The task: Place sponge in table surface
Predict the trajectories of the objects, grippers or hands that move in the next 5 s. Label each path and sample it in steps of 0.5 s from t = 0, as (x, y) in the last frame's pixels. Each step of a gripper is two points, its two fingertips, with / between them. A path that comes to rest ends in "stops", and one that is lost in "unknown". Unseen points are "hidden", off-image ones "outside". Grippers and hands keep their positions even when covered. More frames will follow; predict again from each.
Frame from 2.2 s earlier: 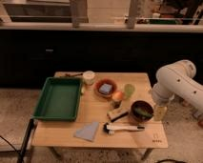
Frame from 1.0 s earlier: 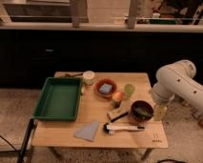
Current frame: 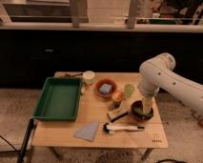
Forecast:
robot's right gripper: (146, 112)/(140, 90) (138, 108)/(132, 87) (132, 105)/(126, 85) (129, 103)/(124, 84) (126, 101)/(121, 83) (123, 100)/(119, 82) (120, 99)/(116, 81) (116, 99)/(113, 81) (113, 99)/(111, 81) (110, 98)/(108, 81) (108, 98)/(107, 81)

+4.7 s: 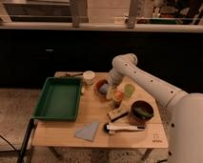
robot's right gripper: (109, 98)/(107, 81) (107, 98)/(106, 81) (106, 97)/(105, 81) (106, 97)/(106, 81) (106, 98)/(107, 82) (107, 98)/(107, 83) (107, 99)/(108, 84) (108, 99)/(108, 85) (107, 99)/(108, 84) (106, 98)/(106, 83) (105, 96)/(106, 82)

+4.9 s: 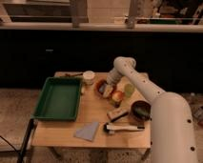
blue sponge: (106, 88) (104, 87) (105, 85) (105, 84) (105, 82) (106, 81) (106, 79) (105, 80) (103, 84) (101, 87) (99, 91)
robot's right gripper: (105, 97)/(106, 82) (105, 93)/(106, 86) (107, 91)/(107, 90) (108, 89)/(108, 88) (107, 86)/(106, 85) (107, 83)/(107, 82) (108, 81)/(108, 80) (107, 86)/(107, 85) (105, 89)/(105, 88) (103, 92)/(103, 91) (101, 95)/(101, 94)

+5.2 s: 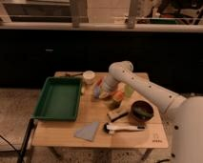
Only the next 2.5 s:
blue sponge: (98, 92) (98, 94) (98, 94) (96, 95) (94, 96) (93, 97)
robot's right gripper: (101, 96)/(100, 94) (100, 98)/(100, 96) (100, 98)/(100, 97) (99, 98)/(99, 96) (99, 99)/(98, 98) (97, 103)/(96, 100)

